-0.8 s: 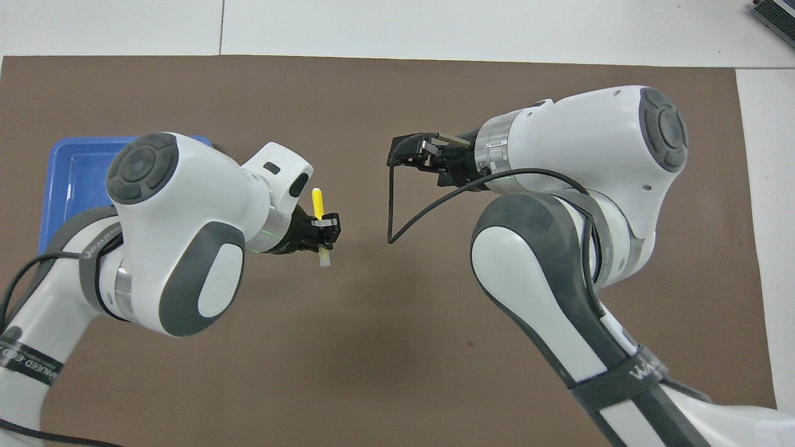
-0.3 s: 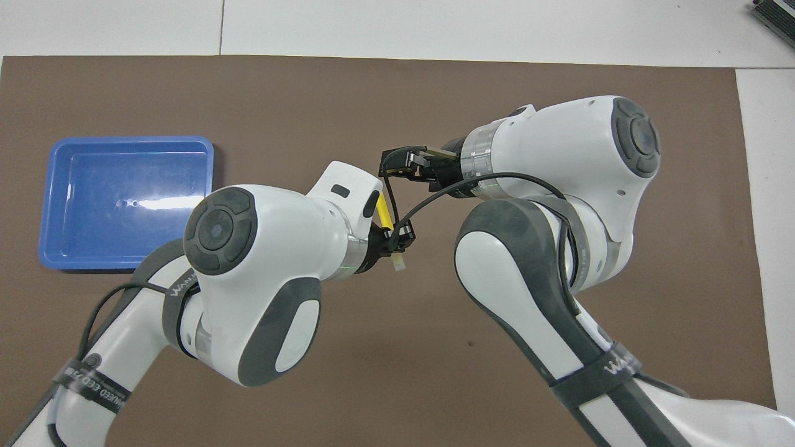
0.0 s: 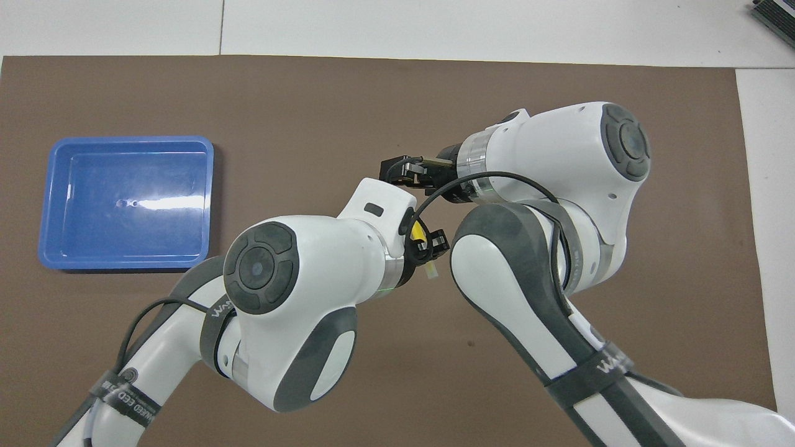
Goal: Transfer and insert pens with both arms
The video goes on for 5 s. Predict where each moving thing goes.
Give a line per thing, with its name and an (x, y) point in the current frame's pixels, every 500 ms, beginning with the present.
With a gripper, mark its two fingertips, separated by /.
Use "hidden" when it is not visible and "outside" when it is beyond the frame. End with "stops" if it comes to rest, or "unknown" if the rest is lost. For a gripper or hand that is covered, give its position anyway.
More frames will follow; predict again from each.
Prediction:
yellow pen: (420, 240) (422, 232) (423, 225) (421, 224) (425, 221) (447, 197) (540, 155) (600, 138) (600, 148) (600, 155) (599, 160)
robot's left gripper: (433, 250)/(423, 254) (435, 243)/(426, 247) (436, 237)/(426, 242) (437, 235)/(425, 241) (437, 236)/(389, 260) (335, 230)/(284, 255) (178, 209)/(120, 230) (101, 219)/(33, 239) (78, 198)/(4, 217) (86, 199)/(13, 212) (88, 197)/(16, 209)
robot's right gripper: (426, 188)/(384, 179) (421, 191)/(394, 188) (414, 192)/(403, 191) (416, 191)/(406, 190) (418, 188)/(409, 188) (435, 161)/(426, 163) (532, 116)/(524, 122) (585, 105)/(578, 111) (584, 117)/(576, 123) (591, 126)/(584, 131) (589, 128)/(582, 133)

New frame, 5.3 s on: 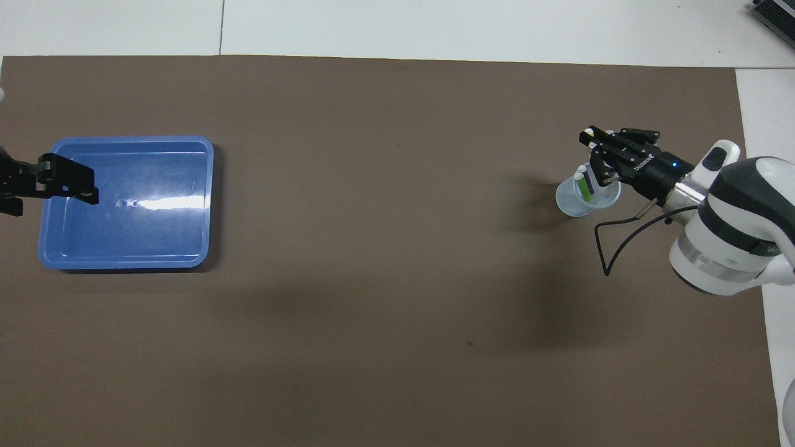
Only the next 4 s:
yellow pen: (596, 164) (596, 178) stops
robot's right gripper: (587, 130)/(580, 135) (592, 137)/(581, 146) (608, 125)/(571, 149) (622, 115)/(583, 146) (651, 109)/(606, 137) (689, 146)/(629, 163) (745, 188)/(673, 193) (776, 204)/(702, 205) (770, 204)/(696, 206)

